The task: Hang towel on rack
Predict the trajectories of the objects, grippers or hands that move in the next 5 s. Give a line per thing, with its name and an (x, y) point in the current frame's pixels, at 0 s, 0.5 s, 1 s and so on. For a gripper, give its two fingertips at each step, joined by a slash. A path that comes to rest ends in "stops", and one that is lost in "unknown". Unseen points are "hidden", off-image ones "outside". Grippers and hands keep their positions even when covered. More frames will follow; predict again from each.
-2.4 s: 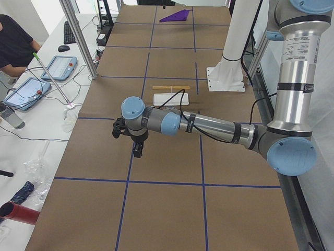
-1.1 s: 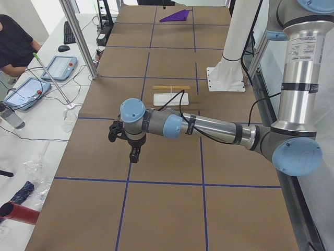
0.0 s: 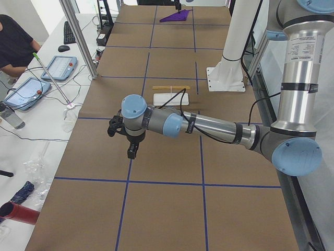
purple towel: (177, 17) (177, 17) (177, 17) (177, 17) (177, 17) (175, 19) (173, 20) (169, 22) (162, 26) (160, 30) (162, 35)
robot's left gripper: (134, 156)/(140, 139) (134, 154)/(140, 138) (134, 154)/(140, 137) (134, 154)/(140, 137) (134, 154)/(140, 137) (133, 153)/(139, 136) (134, 145)/(141, 129) (137, 131)/(142, 115) (139, 109)/(141, 93) (144, 87)/(142, 73) (157, 71)/(151, 59)
robot's right gripper: (180, 13)/(178, 9) (185, 16)/(182, 13) (187, 17)/(184, 15) (187, 18)/(185, 16) (186, 18)/(186, 17) (184, 17)/(184, 17) (178, 10)/(178, 10) (171, 5)/(171, 5) (162, 5)/(162, 5) (160, 14)/(160, 14) (161, 20)/(161, 20)

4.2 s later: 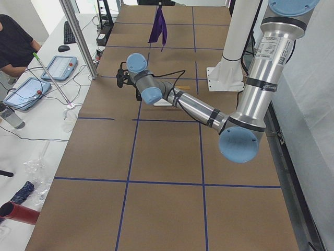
purple towel: (159, 28) (161, 33) (162, 36) (163, 38) (164, 38) (165, 37) (166, 42) (166, 51) (166, 59) hidden hidden
robot's left gripper: (140, 98)/(141, 83) (150, 79)/(146, 66) (159, 66)/(153, 55) (161, 60)/(153, 51) (162, 57)/(154, 50) (163, 56)/(156, 49) (160, 54)/(159, 53) (159, 52)/(159, 52) (161, 45)/(161, 45) (167, 48)/(167, 48) (167, 72)/(167, 72)
robot's right gripper: (160, 9)/(160, 9) (160, 18)/(160, 18) (162, 21)/(162, 21) (163, 22)/(163, 22) (164, 21)/(164, 21) (165, 20)/(165, 20) (167, 18)/(167, 18) (168, 17)/(168, 17) (169, 16)/(167, 16) (168, 16)/(166, 15) (166, 16)/(164, 15)

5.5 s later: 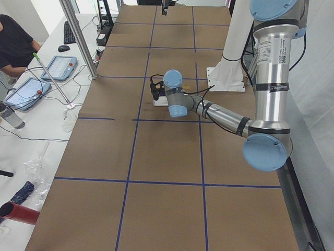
robot's left gripper: (169, 94)/(169, 94) (167, 104)/(166, 101) (166, 111)/(163, 99) (152, 128)/(154, 113) (132, 157)/(140, 142) (137, 173)/(141, 155) (148, 177)/(149, 158) (147, 175)/(149, 156) (143, 174)/(146, 156) (140, 171)/(144, 153) (141, 171)/(145, 153)
robot's right gripper: (165, 15)/(163, 15) (164, 15)/(163, 14) (163, 15)/(162, 13) (162, 11)/(161, 8) (163, 7)/(162, 3) stops

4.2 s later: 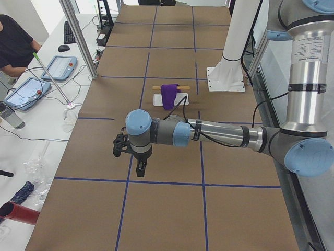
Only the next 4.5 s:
robot's left gripper: (141, 172)/(145, 154) (140, 171)/(144, 152) (142, 172)/(146, 154) (143, 170)/(147, 152) (149, 174)/(152, 156) (151, 177)/(154, 158) stops

